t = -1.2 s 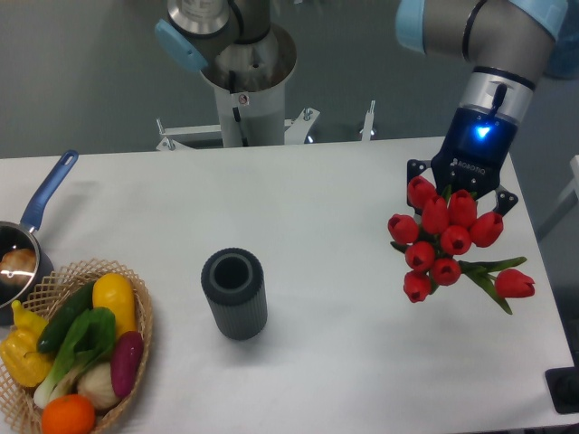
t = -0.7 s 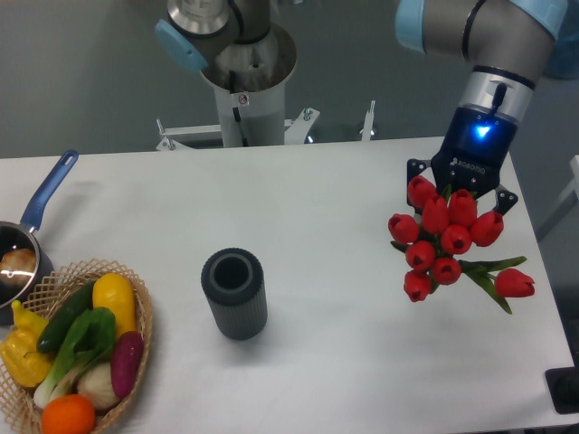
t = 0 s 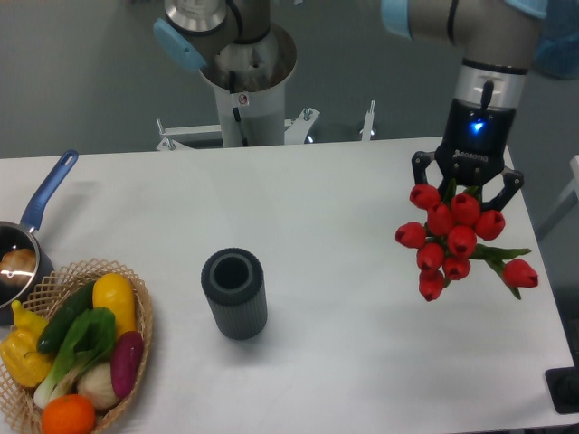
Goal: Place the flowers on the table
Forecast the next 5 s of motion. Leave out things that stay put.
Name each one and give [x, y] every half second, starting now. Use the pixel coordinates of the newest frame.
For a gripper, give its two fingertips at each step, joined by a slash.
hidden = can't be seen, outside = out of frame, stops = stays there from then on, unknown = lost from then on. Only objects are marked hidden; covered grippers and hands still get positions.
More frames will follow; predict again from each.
red tulip bouquet: [460, 236] [425, 259] [398, 270] [379, 279] [368, 287] [362, 292] [368, 295] [374, 297] stops
gripper: [469, 234]/[436, 226] [446, 249]/[417, 241] [416, 258]/[391, 248] [399, 267]/[376, 256] [389, 274]/[367, 262] [382, 280]/[360, 268] [383, 282]/[358, 268] [419, 285]/[371, 263] [452, 264]/[396, 245] [482, 232]/[424, 215] [491, 212]/[437, 193]

